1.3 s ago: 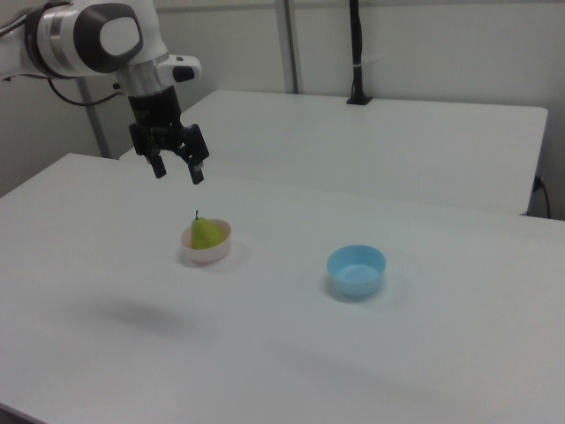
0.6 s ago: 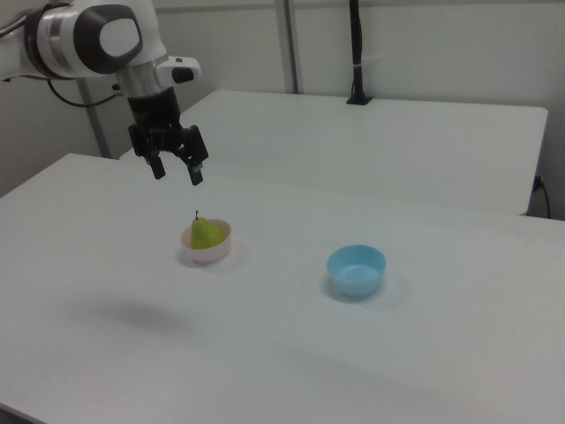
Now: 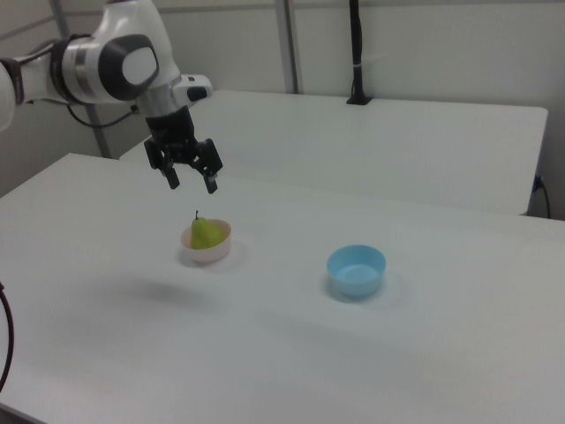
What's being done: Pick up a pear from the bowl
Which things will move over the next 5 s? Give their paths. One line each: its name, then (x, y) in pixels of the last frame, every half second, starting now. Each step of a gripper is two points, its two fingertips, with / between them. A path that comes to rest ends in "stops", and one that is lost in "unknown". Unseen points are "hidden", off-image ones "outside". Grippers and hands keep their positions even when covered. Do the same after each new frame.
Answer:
green pear: (207, 236) (207, 236) (207, 236) (208, 236) (208, 234) (207, 230) (234, 229) (263, 229) (273, 235) (277, 243) (280, 251)
gripper: (214, 191)/(179, 187) (212, 212)/(177, 211) (222, 228)/(189, 227) (225, 238)/(194, 238) (222, 237)/(195, 237) (221, 233)/(194, 233) (225, 204)/(197, 204) (281, 225)/(252, 224) (294, 241)/(266, 240) (297, 242)/(262, 241) (268, 205)/(233, 204)

